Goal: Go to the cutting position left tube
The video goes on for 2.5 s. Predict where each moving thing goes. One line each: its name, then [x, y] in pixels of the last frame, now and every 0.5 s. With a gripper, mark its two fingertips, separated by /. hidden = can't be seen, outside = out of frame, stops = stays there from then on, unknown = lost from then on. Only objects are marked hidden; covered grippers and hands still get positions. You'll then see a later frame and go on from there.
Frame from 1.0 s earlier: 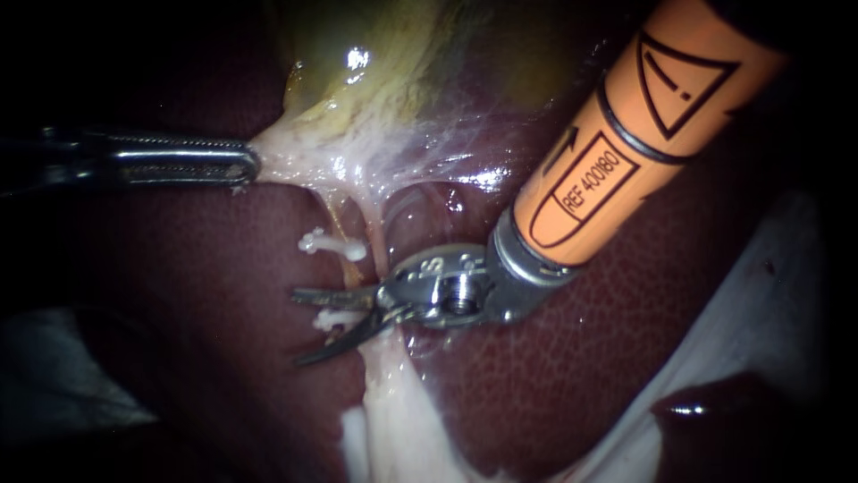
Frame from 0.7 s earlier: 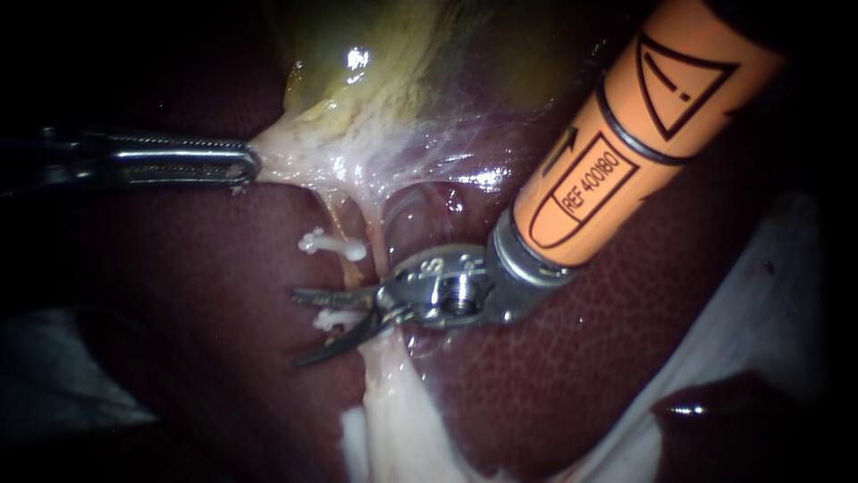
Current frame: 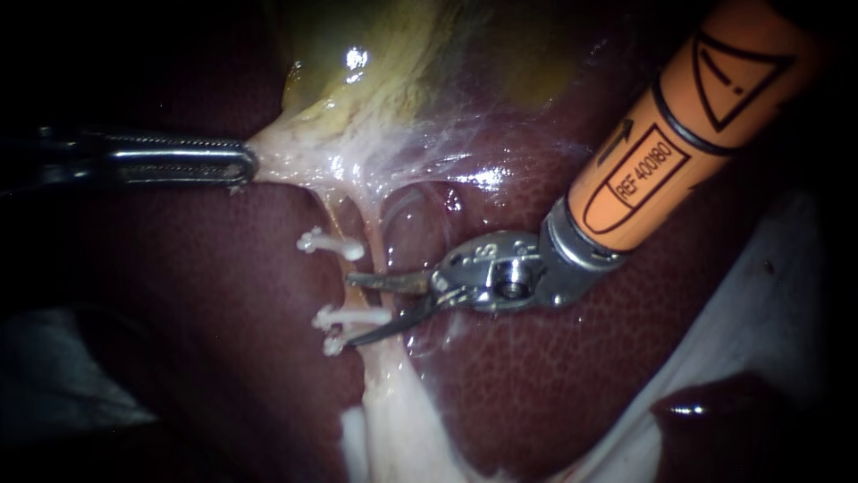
yellowish tube with white clips: [351, 278] [351, 278] [350, 278] [337, 279] [328, 280] [324, 282]
right gripper: [346, 279]/[346, 346] [358, 270]/[362, 329] [328, 280]/[337, 338] [288, 282]/[290, 337] [265, 282]/[267, 339] [257, 279]/[259, 338]

